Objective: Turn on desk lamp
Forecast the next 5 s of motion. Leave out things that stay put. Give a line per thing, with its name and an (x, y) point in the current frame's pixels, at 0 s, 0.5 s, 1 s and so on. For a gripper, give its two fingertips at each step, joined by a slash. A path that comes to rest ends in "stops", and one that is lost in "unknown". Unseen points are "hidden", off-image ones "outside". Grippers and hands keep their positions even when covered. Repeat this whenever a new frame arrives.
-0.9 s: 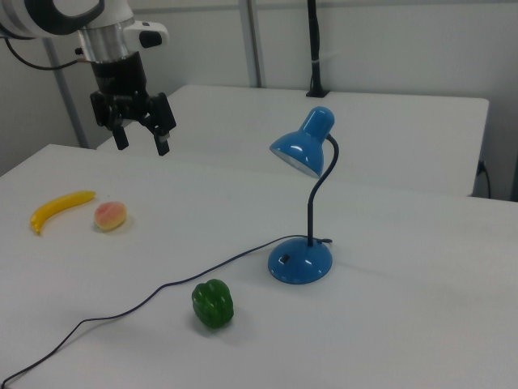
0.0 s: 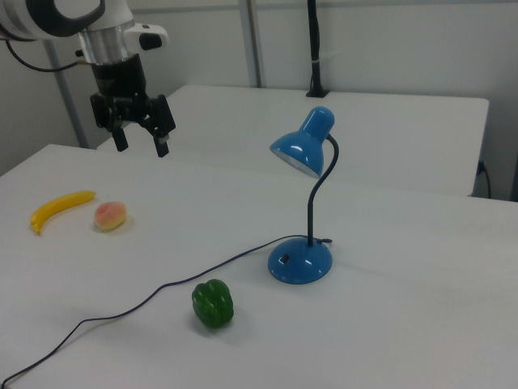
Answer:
gripper: (164, 155)/(126, 150) (164, 156)/(128, 152) (151, 164)/(144, 163) (148, 165)/(147, 165) (173, 197)/(173, 197) (216, 236)/(216, 236) (245, 256)/(245, 256) (270, 255)/(270, 254) (278, 251)/(278, 250) (284, 253)/(283, 253) (288, 257)/(287, 257)

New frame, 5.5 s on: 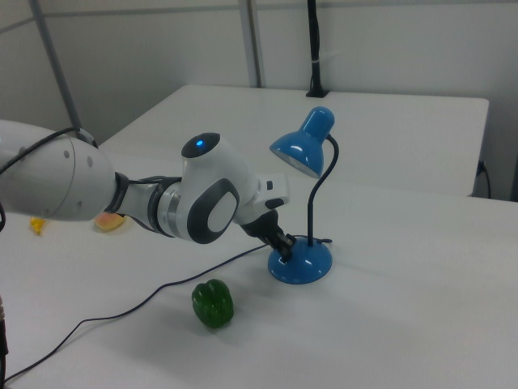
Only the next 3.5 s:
gripper: (289, 256)/(289, 256) (291, 255)/(291, 255) (292, 254)/(292, 254) (289, 259)/(288, 259) (248, 250)/(248, 250) (172, 205)/(172, 205) (126, 175)/(125, 175) (142, 169)/(113, 166)

